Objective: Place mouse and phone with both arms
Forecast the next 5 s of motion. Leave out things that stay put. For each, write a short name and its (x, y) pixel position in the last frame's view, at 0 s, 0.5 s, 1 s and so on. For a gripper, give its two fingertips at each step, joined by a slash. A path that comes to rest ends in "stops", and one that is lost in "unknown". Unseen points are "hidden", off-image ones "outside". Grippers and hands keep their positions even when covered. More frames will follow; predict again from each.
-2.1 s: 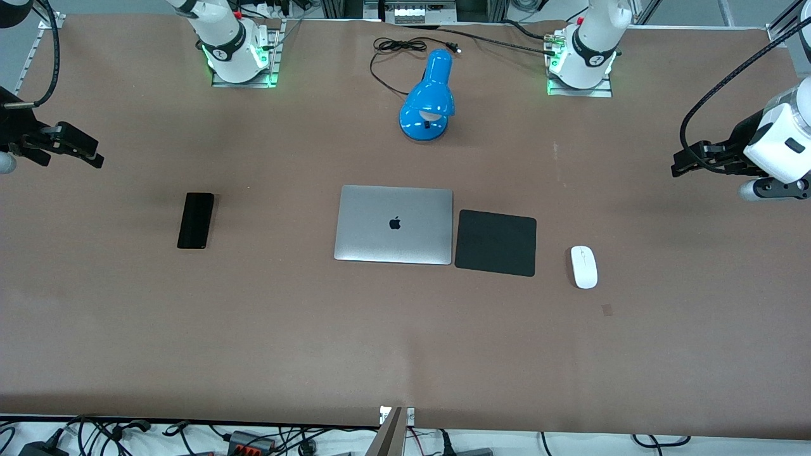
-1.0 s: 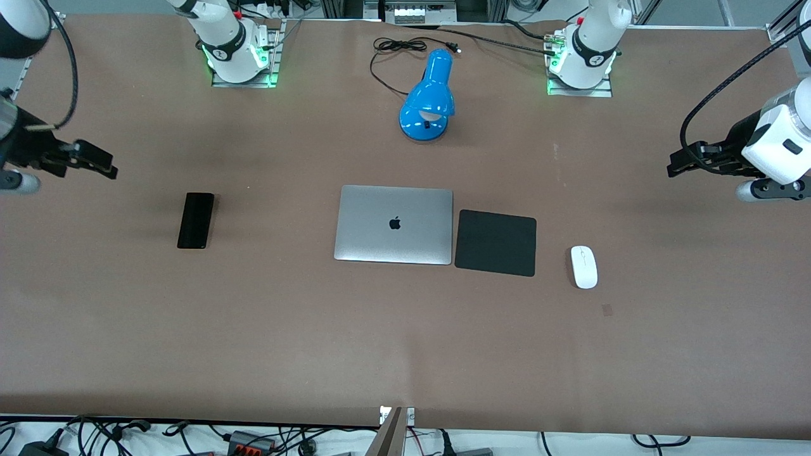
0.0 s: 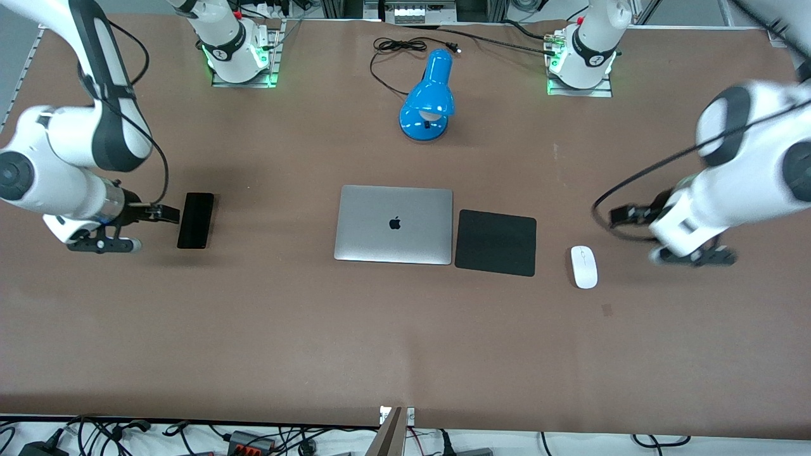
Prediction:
black smartphone: (195, 220) (195, 220) (195, 220) (195, 220) (195, 220) (195, 220) (195, 220) (196, 220) (196, 220) (211, 219) (233, 218)
white computer mouse: (584, 266) (584, 266) (584, 266) (584, 266) (584, 266) (584, 266) (574, 264) (560, 260) (545, 257) (527, 250) (506, 242)
robot's left gripper: (613, 222)/(656, 223) (571, 262)/(609, 264) (569, 261)/(604, 265) (570, 263)/(604, 267) (572, 265)/(606, 268) (571, 267)/(604, 271) (573, 268)/(599, 271) (575, 269)/(597, 271) (545, 263)/(567, 267) (500, 240)/(522, 245) (494, 241)/(515, 245)
robot's right gripper: (139, 219)/(176, 220) (160, 227)/(194, 229) (174, 227)/(205, 229) (179, 223)/(210, 226) (181, 221)/(212, 224) (181, 220)/(212, 223) (180, 220)/(211, 223) (181, 218)/(212, 221) (184, 218)/(211, 221) (186, 216)/(211, 218) (210, 217)/(238, 218)

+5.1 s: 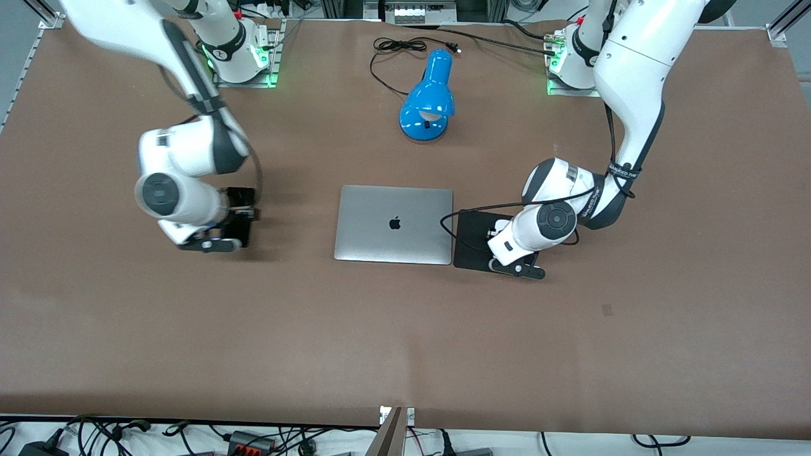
black smartphone: (237, 218) (301, 211) (309, 218) (310, 223) stops
robot's left gripper: (493, 241)/(514, 245) (487, 242)/(519, 248) (550, 242)/(588, 243) (643, 238)/(685, 236) (697, 198)/(746, 198) (691, 191)/(740, 190) (680, 175)/(729, 172) (684, 177)/(734, 173) (694, 178)/(744, 173) (690, 178)/(740, 173) (684, 174)/(735, 170)
robot's right gripper: (225, 215)/(253, 216) (285, 206)/(311, 211) (291, 211)/(316, 218) (295, 220)/(320, 225) (296, 221)/(322, 225) (295, 223)/(327, 227) (282, 225)/(317, 228) (231, 222)/(276, 225) (175, 234)/(222, 240) (87, 226)/(139, 231) (30, 212)/(83, 216)

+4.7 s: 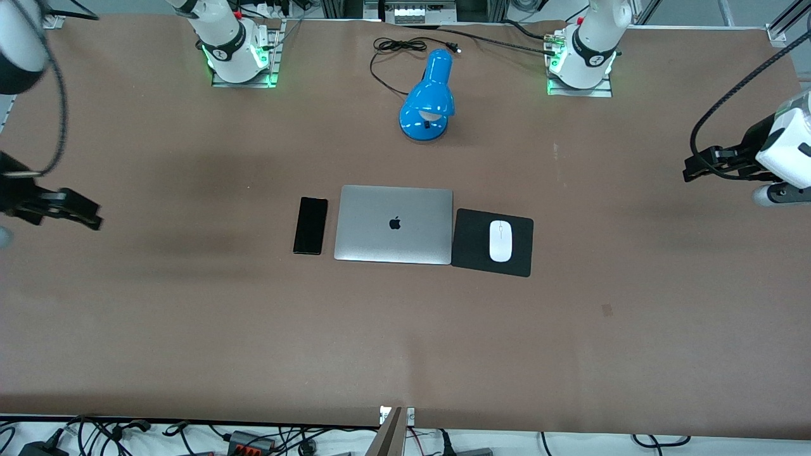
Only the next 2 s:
robot's right gripper: (45, 221)/(99, 225) (32, 204)/(85, 207) (52, 178)/(103, 180) (48, 166)/(99, 169) (47, 167)/(99, 169)

